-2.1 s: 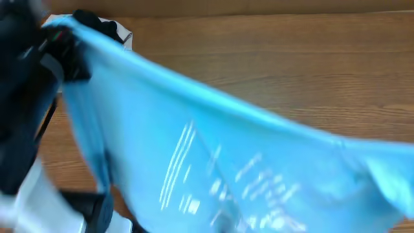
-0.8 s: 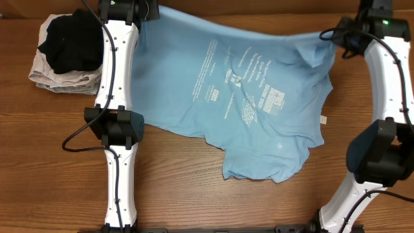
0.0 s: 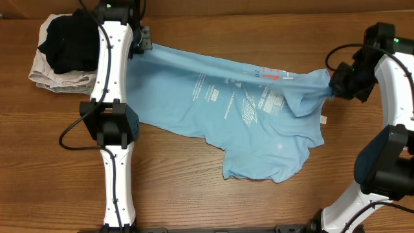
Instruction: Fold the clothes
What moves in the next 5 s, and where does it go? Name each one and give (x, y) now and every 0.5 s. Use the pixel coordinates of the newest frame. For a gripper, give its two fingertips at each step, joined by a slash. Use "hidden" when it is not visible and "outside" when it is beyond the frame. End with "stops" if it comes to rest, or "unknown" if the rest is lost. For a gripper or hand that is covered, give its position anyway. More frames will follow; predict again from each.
light blue printed T-shirt: (234, 107) (234, 108) (233, 108) (232, 108) (232, 108) (232, 108) (235, 109) (243, 110) stops
robot's left gripper: (138, 54)/(138, 54) (127, 69)/(149, 68) (109, 39)/(140, 36) (80, 15)/(124, 10) (100, 39)/(136, 36) (109, 55)/(143, 53) (109, 59)/(143, 58) (109, 66)/(145, 65) (99, 69)/(137, 61) (105, 110)/(132, 98) (124, 126)/(142, 118)
robot's right gripper: (333, 96)/(333, 96) (322, 106)/(336, 114) (333, 99)/(349, 108) (319, 126)/(334, 136) (305, 145)/(313, 151) (304, 151)/(310, 156) (320, 154)/(320, 154) (338, 148)/(341, 151) (335, 115)/(361, 139) (305, 123)/(330, 136) (304, 123)/(326, 134)

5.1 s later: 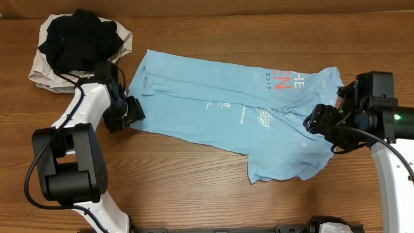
light blue printed T-shirt: (245, 111) (245, 111) (245, 112) (245, 113) (245, 113) (245, 113) (239, 108) (238, 103) (239, 98) stops
robot's left gripper: (125, 128)/(142, 120) (133, 122)/(134, 122) (134, 128)/(134, 128) (133, 124)/(133, 124) (133, 123)/(133, 123) (133, 127)/(133, 127) (119, 112)/(119, 112) (116, 102)/(116, 102) (119, 84)/(120, 84) (127, 76)/(127, 75) (123, 77)/(148, 68)
robot's right gripper: (304, 124)/(325, 135) (306, 126)/(323, 134) (299, 141)/(310, 147) (275, 169)/(288, 179) (280, 170)/(291, 182) (287, 182)/(287, 182) (297, 164)/(297, 165) (307, 123)/(308, 124) (313, 96)/(313, 96) (320, 99)/(320, 99) (312, 94)/(321, 100)

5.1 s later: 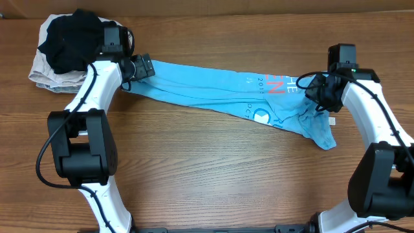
light blue printed T-shirt: (241, 98) (241, 98) (241, 98) (242, 98) (237, 99) (240, 100) (249, 100) stops
robot's left gripper: (121, 79)/(148, 70) (112, 78)/(141, 74) (125, 77)/(151, 81) (144, 82)/(150, 83) (135, 93)/(136, 93) (146, 75)/(146, 75) (193, 79)/(194, 79) (207, 83)/(216, 88) (204, 81)/(220, 88) (194, 77)/(194, 77) (208, 83)/(208, 83)
robot's right gripper: (312, 95)/(322, 101) (314, 76)/(345, 93) stops

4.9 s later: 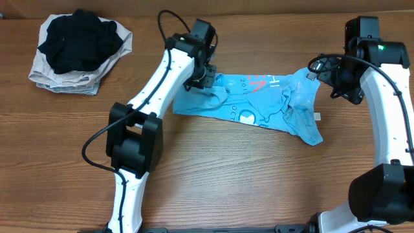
light blue printed T-shirt: (251, 101) (251, 101) (251, 101) (251, 101) (251, 101) (251, 101) (251, 101) (251, 101) (251, 101) (266, 103) (288, 105)
robot's left gripper: (203, 83)/(203, 83) (222, 83)/(222, 83) (205, 85)/(206, 85) (188, 80)/(188, 80) (221, 99)/(221, 99) (236, 106)/(236, 106) (224, 75)/(237, 79) (180, 60)/(205, 70) (165, 59)/(190, 67) (154, 56)/(180, 62) (114, 62)/(139, 61)
robot's right gripper: (312, 78)/(343, 94) (312, 78)/(343, 95) (312, 79)/(343, 95) (312, 79)/(343, 95) (312, 79)/(343, 95) (309, 80)/(339, 96) (293, 98)/(321, 109) (288, 105)/(315, 113) (290, 104)/(307, 111) (311, 116)/(311, 116) (333, 92)/(333, 92)

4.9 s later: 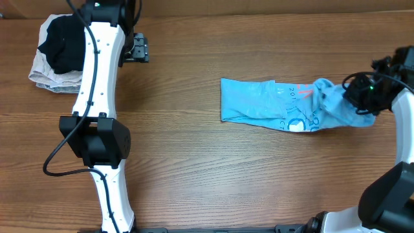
light blue printed T-shirt: (294, 106) (266, 103) (252, 103) (250, 104) (250, 104) (250, 102) (249, 101) (248, 102) (248, 102) (247, 102) (236, 105)
robot's right gripper: (345, 97)/(345, 97) (263, 83)/(263, 83) (235, 83)/(241, 84) (229, 86)/(251, 88) (246, 82)/(264, 85) (254, 81)/(254, 81) (204, 67)/(221, 67) (232, 91)/(263, 96) (247, 98)/(259, 101) (249, 102)/(249, 102) (200, 117)/(209, 117)

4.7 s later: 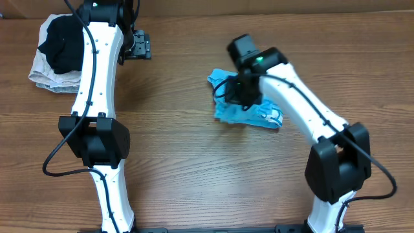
light blue printed T-shirt: (247, 102) (229, 108) (229, 108) (229, 108) (228, 107) (225, 105) (223, 104) (224, 104) stops
robot's left gripper: (118, 58)/(144, 57) (118, 59)/(145, 57) (118, 59)/(145, 57) (116, 59)/(147, 56) (116, 59)/(148, 56) (126, 57)/(158, 55) (163, 73)/(188, 68) (204, 96)/(230, 92) (191, 100)/(219, 96) (200, 103)/(227, 102) (213, 100)/(222, 99)
robot's right gripper: (234, 102)/(234, 102) (188, 126)/(214, 124) (234, 102)/(264, 110) (247, 98)/(277, 108) (246, 119)/(274, 127) (235, 108)/(260, 111) (239, 87)/(266, 92) (266, 77)/(292, 88) stops

